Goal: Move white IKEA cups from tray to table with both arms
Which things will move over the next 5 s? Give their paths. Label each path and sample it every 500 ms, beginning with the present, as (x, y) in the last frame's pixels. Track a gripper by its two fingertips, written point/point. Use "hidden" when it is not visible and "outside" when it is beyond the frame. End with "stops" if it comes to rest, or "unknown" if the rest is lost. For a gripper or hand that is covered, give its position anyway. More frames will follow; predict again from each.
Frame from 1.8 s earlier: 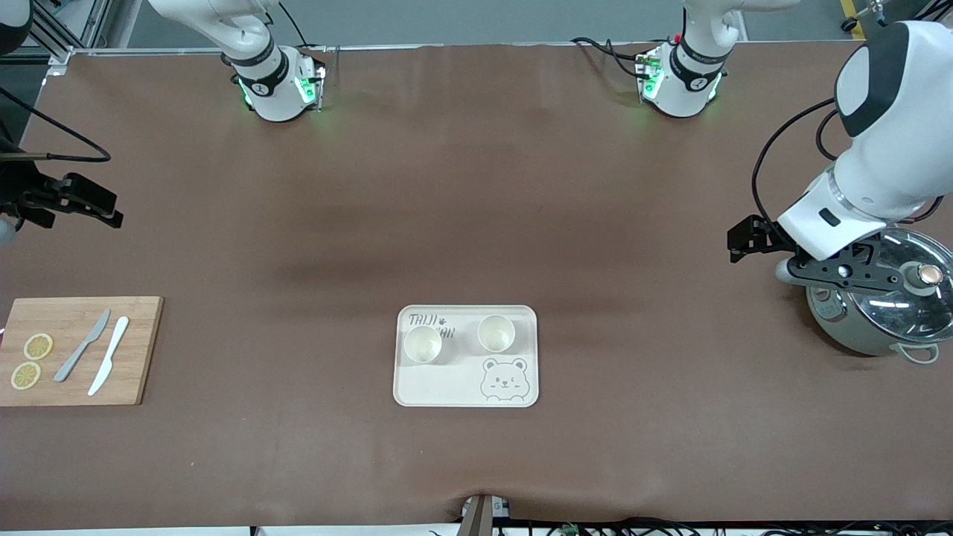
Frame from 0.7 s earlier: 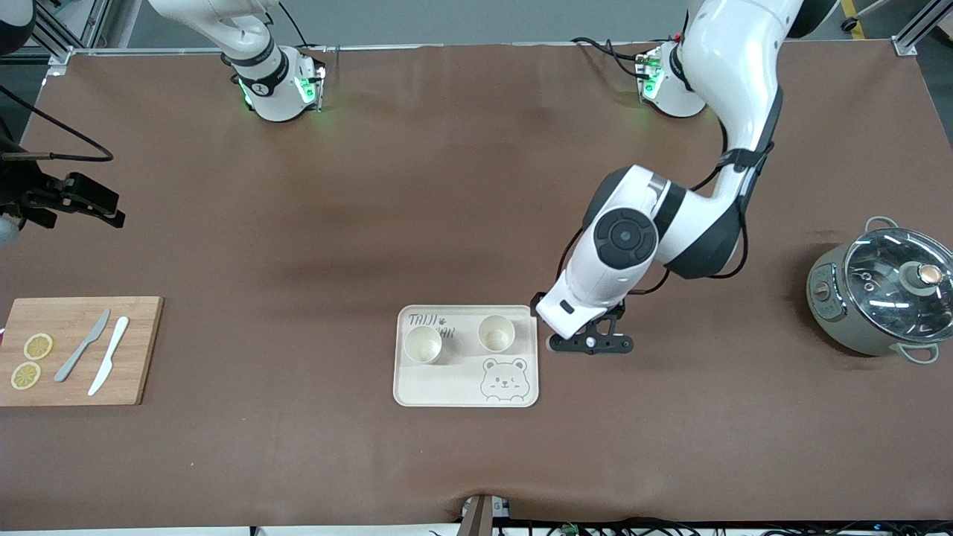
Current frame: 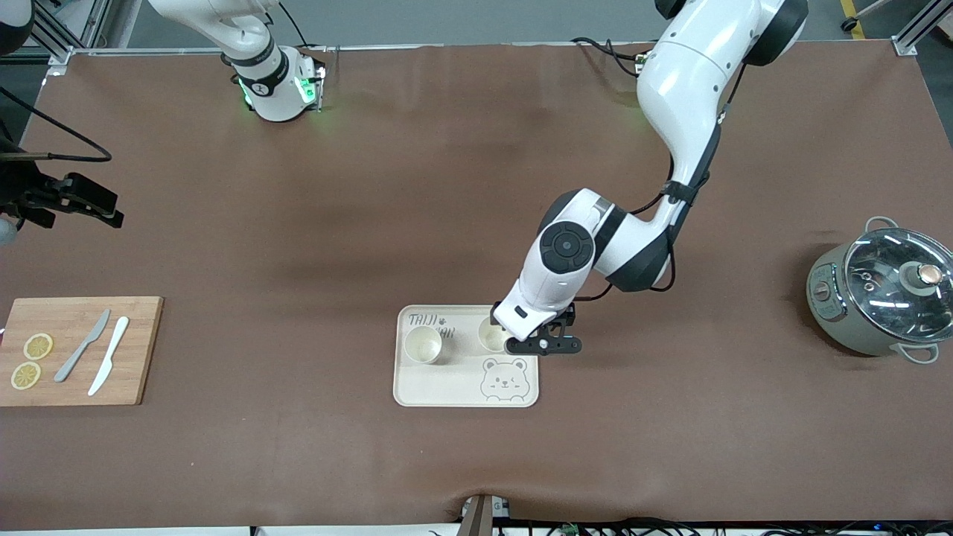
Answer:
white cup: (496, 332) (496, 332) (496, 332) (496, 332) (496, 332) (506, 329) (551, 320) (586, 310) (596, 306) stops
robot's left gripper: (504, 326)/(548, 326) (497, 339)/(538, 340) (494, 339)/(535, 340) (492, 337)/(533, 338) (505, 340)/(518, 339) (516, 338)/(517, 338) (566, 323)/(567, 323) (608, 314)/(610, 314) stops
robot's right gripper: (57, 223)/(119, 222) (58, 223)/(120, 222) (88, 234)/(149, 230) (170, 258)/(228, 247) (243, 287)/(295, 277) (298, 312)/(346, 306) (350, 323)/(395, 320) (372, 331)/(415, 330) (383, 338)/(424, 339) (392, 339)/(420, 339) (409, 339)/(410, 339)

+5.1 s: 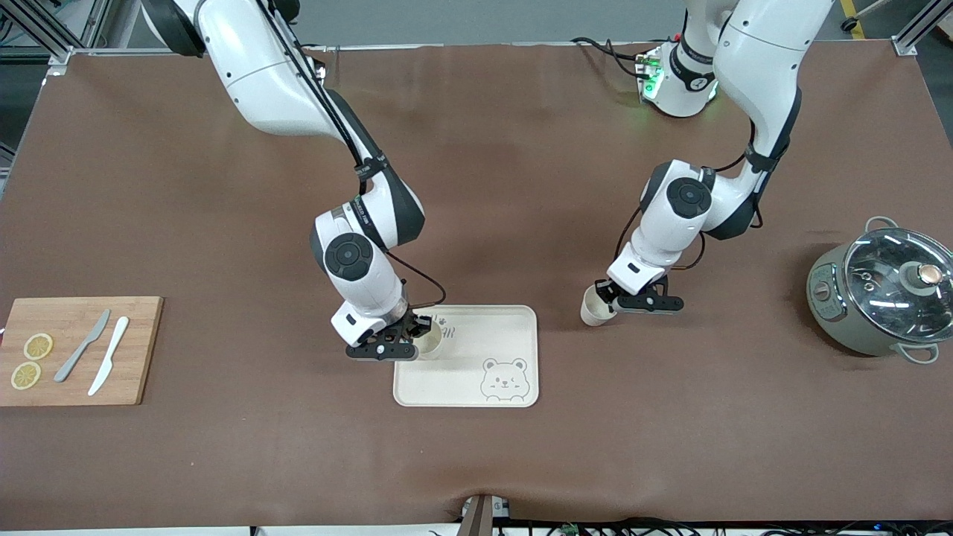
white cup: (423, 339) (391, 353) (335, 363) (272, 366) (236, 364) (239, 359) stops
robot's left gripper: (611, 310)/(612, 310) (598, 312)/(622, 314) (597, 307)/(638, 309) (614, 306)/(659, 308) (694, 311)/(746, 315) (718, 310)/(772, 315) (739, 262)/(797, 267) (742, 247)/(800, 253) (742, 246)/(802, 252) (747, 244)/(808, 251) (750, 243)/(811, 251)
robot's right gripper: (409, 339)/(410, 339) (389, 352)/(390, 352) (316, 366)/(317, 366) (249, 372)/(250, 372) (206, 370)/(208, 370) (221, 365)/(222, 364) (221, 364)/(234, 361) (196, 375)/(237, 365) (151, 358)/(197, 347) (93, 320)/(144, 309) (59, 266)/(116, 259)

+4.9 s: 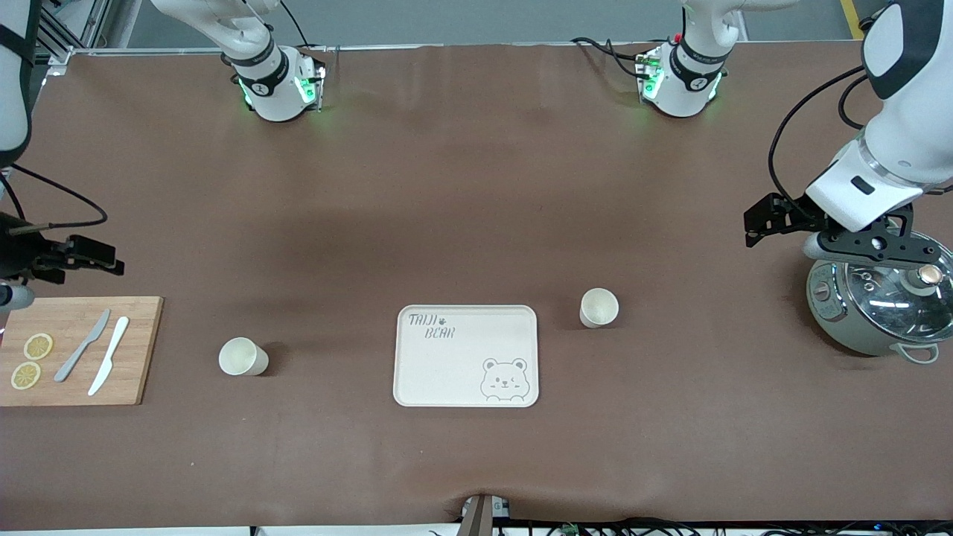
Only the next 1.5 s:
robot's right gripper: (66, 278)/(121, 269) (51, 241)/(110, 241) (48, 232)/(109, 234) (55, 233)/(114, 234)

